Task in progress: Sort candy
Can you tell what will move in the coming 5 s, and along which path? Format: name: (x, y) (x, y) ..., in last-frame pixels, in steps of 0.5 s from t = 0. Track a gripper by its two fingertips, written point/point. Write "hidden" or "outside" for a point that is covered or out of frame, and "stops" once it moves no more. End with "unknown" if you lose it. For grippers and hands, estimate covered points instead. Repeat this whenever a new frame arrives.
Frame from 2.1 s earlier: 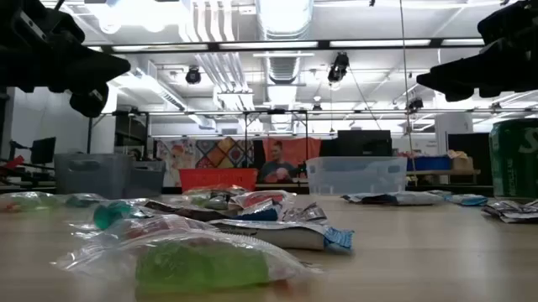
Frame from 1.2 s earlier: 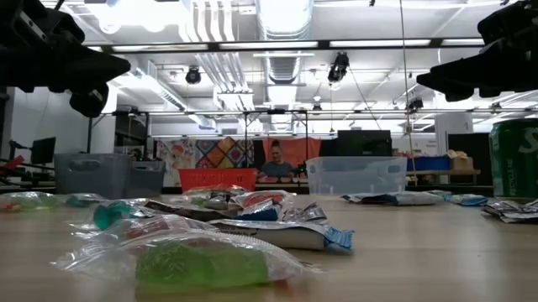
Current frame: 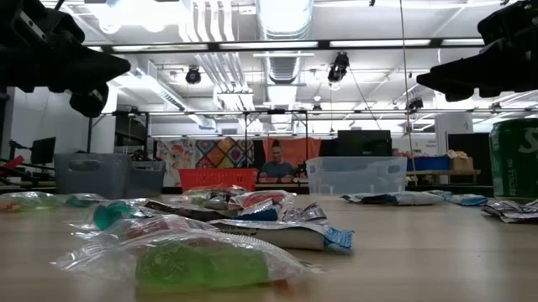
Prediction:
robot's left gripper: (127, 65)/(127, 65) (127, 65)/(127, 65) (127, 65)/(127, 65) (128, 65)/(128, 65) outside outside (182, 2)/(182, 2) (160, 98)/(160, 98) (172, 138)/(171, 135) (187, 184)/(189, 191) (188, 201)/(189, 205)
robot's right gripper: (432, 84)/(419, 89) (432, 84)/(419, 89) (432, 84)/(419, 89) (432, 84)/(419, 89) (421, 68)/(415, 86) (416, 34)/(409, 57) (413, 42)/(411, 62) (416, 51)/(414, 70) (414, 44)/(413, 63) stops

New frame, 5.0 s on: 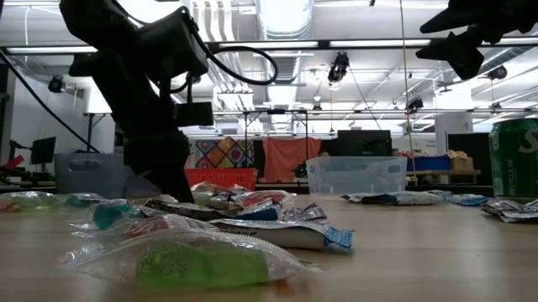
green candy in small clear bag: (204, 195) (202, 181) (210, 138) hidden hidden hidden hidden hidden hidden hidden hidden
white wrapped candy bar: (414, 199) (414, 199) (414, 199) (414, 199) (414, 199) (414, 199) (414, 199) (414, 199) (414, 199) (415, 199) (403, 187)
robot's left gripper: (188, 201)/(189, 205) (185, 192)/(185, 192) (192, 136)/(192, 136) (204, 132)/(204, 132) (205, 151)/(206, 151) (209, 148)/(213, 147) (233, 91)/(234, 86) (246, 34)/(244, 24) (246, 39)/(244, 28) stops
robot's right gripper: (417, 44)/(414, 64) (417, 45)/(414, 65) (417, 46)/(414, 65) (414, 50)/(412, 69) (413, 52)/(411, 71) (410, 55)/(410, 72) (398, 72)/(397, 85) (404, 119)/(396, 121) (422, 174)/(411, 168) (419, 201)/(408, 192) (412, 192)/(412, 191)

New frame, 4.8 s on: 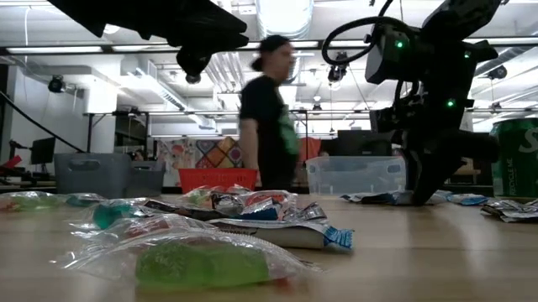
white wrapped candy bar: (415, 199) (384, 169) (353, 139) (348, 147) (348, 181) (347, 188) stops
robot's left gripper: (246, 39)/(244, 29) (246, 39)/(245, 29) (246, 39)/(245, 28) (246, 41)/(245, 30) (244, 47)/(243, 36) (201, 101)/(202, 91) (50, 125)/(52, 111) outside outside outside outside
robot's right gripper: (416, 199)/(412, 196) (392, 158)/(392, 158) (338, 112)/(338, 112) (349, 148)/(349, 148) (347, 148)/(348, 146) (342, 116)/(345, 118) (339, 98)/(339, 101) (338, 97)/(338, 100) (338, 96)/(338, 100) (339, 97)/(339, 101) (342, 103)/(342, 106)

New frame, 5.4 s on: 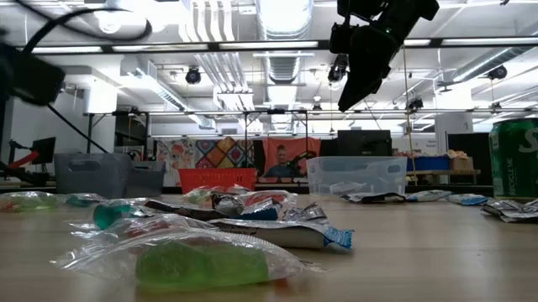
blue and silver candy bar: hidden hidden hidden hidden hidden (288, 34) (293, 58) (343, 114) (367, 159) (370, 185) (371, 190)
robot's left gripper: outside (127, 45)/(127, 45) outside outside outside outside outside (229, 41)/(228, 32) (220, 72)/(219, 64) (217, 95)/(216, 88) (215, 148)/(215, 143)
robot's right gripper: (342, 103)/(343, 107) (328, 106)/(328, 110) (300, 87)/(297, 95) (280, 26)/(274, 42) (291, 3)/(276, 30) (287, 9)/(280, 20) (285, 23)/(284, 25) (346, 112)/(347, 112) (361, 133)/(368, 132) (349, 125)/(360, 127) (345, 105)/(352, 114)

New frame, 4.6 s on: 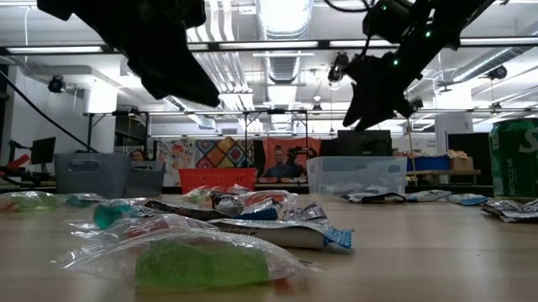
brown and silver candy bar: (227, 203) (227, 203) (227, 203) (229, 201) (219, 197) (218, 197) (223, 200) (222, 200) (220, 200) (218, 200) (205, 167)
robot's left gripper: (217, 105)/(216, 98) (217, 153)/(218, 150) (222, 188)/(226, 190) (223, 201)/(226, 204) (221, 200)/(221, 200) (203, 142)/(203, 142) (201, 106)/(200, 103) (209, 183)/(218, 180) (206, 205)/(217, 206) (209, 211)/(211, 211) (197, 175)/(197, 175)
robot's right gripper: (346, 120)/(356, 125) (347, 102)/(352, 111) (349, 96)/(353, 107) (348, 95)/(352, 106) (349, 97)/(353, 107) (351, 104)/(354, 113) stops

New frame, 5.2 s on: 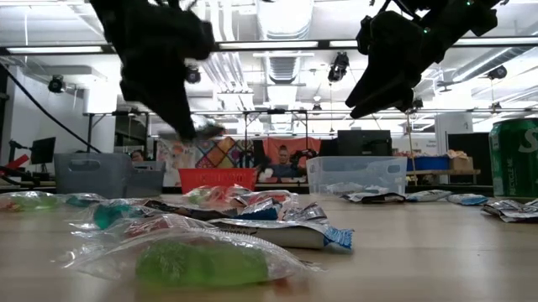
brown and silver candy bar: (193, 133) (134, 108) (120, 136) hidden hidden hidden hidden hidden hidden hidden hidden
dark brown candy bar: (378, 199) (378, 199) (378, 199) (378, 199) (378, 199) (378, 199) (378, 199) (378, 199) (374, 195) (309, 120) (276, 58)
robot's left gripper: (190, 133)/(190, 133) (132, 108)/(132, 108) (113, 135)/(114, 135) (116, 134)/(121, 138) (178, 112)/(175, 107) (194, 111)/(192, 107) (200, 102)/(199, 97) (210, 93)/(209, 88) (220, 86)/(219, 80) (231, 51)/(226, 41) (263, 60)/(257, 44)
robot's right gripper: (349, 103)/(353, 113) (348, 102)/(352, 112) (348, 102)/(352, 112) (348, 102)/(352, 112) (364, 92)/(368, 107) (405, 129)/(402, 130) (390, 179)/(383, 174) (389, 202)/(384, 197) (384, 197)/(383, 197) (310, 123)/(309, 123) (278, 51)/(277, 52)

